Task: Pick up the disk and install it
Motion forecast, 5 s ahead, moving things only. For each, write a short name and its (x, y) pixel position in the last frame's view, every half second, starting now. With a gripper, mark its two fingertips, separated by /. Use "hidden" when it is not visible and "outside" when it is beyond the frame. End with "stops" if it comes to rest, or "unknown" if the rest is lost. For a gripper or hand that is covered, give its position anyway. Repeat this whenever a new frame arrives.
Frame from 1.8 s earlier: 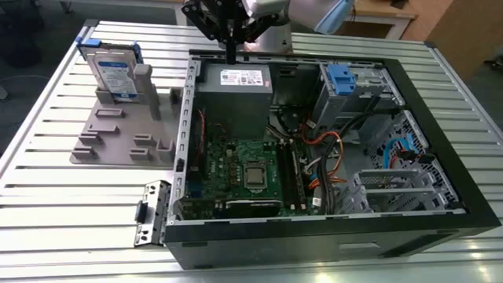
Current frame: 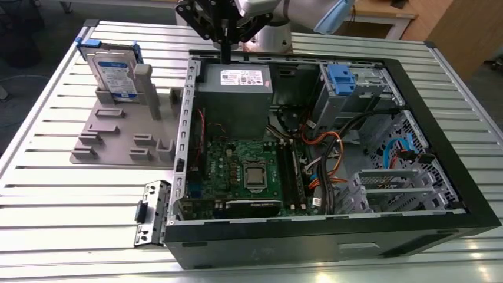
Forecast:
gripper: (229, 63)/(229, 63) (228, 63)/(228, 63) (227, 63)/(227, 63) (226, 63)/(226, 63) (225, 62)/(225, 62) (223, 62)/(223, 62) (222, 62)/(222, 62) (221, 62)/(221, 62) (219, 62)/(219, 62) stops

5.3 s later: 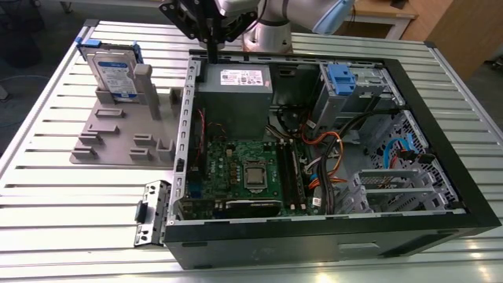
gripper: (216, 62)/(216, 62) (215, 62)/(215, 62) (213, 62)/(213, 62) (211, 62)/(211, 62) (210, 62)/(210, 62) (208, 62)/(208, 62) (206, 62)/(206, 62) (204, 62)/(204, 62) (201, 62)/(201, 62) stops

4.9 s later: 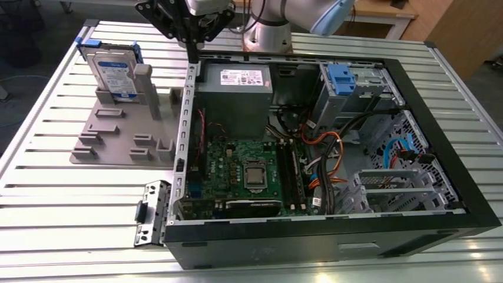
gripper: (198, 62)/(198, 62) (197, 62)/(197, 62) (195, 62)/(195, 62) (194, 63)/(194, 63) (192, 63)/(192, 63) (190, 64)/(190, 64) (188, 64)/(188, 64) (186, 64)/(186, 64) (184, 64)/(184, 64) stops

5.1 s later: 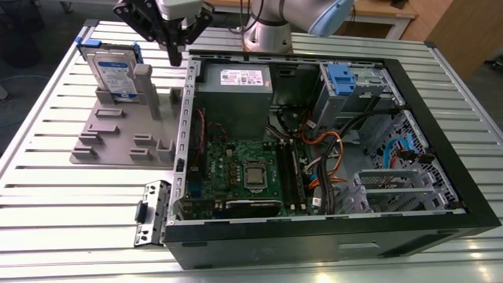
gripper: (181, 65)/(180, 65) (179, 65)/(179, 65) (177, 65)/(177, 65) (175, 65)/(175, 65) (172, 66)/(172, 66) (171, 66)/(170, 66) (169, 66)/(169, 66) (168, 66)/(168, 66) stops

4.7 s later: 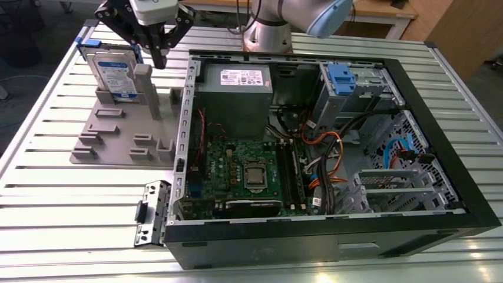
gripper: (165, 67)/(165, 67) (164, 68)/(164, 68) (162, 67)/(162, 67) (156, 66)/(156, 66) (149, 65)/(149, 65) (143, 65)/(143, 65) (138, 65)/(138, 65) (134, 65)/(134, 65) (130, 66)/(130, 66) (127, 66)/(127, 66) (123, 66)/(123, 66)

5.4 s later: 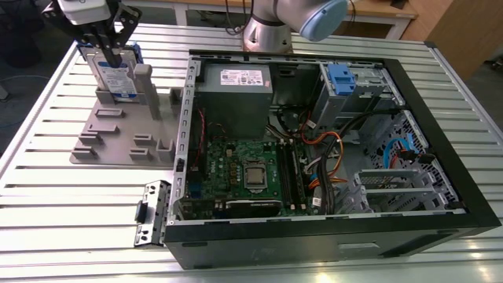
gripper: (121, 66)/(120, 66) (117, 67)/(117, 67) (113, 67)/(113, 67) (110, 67)/(110, 67) (107, 67)/(107, 67) (104, 68)/(104, 68) (100, 68)/(100, 68) (98, 66)/(98, 66) (102, 62)/(102, 61) (105, 59)/(105, 59) (106, 59)/(106, 59)

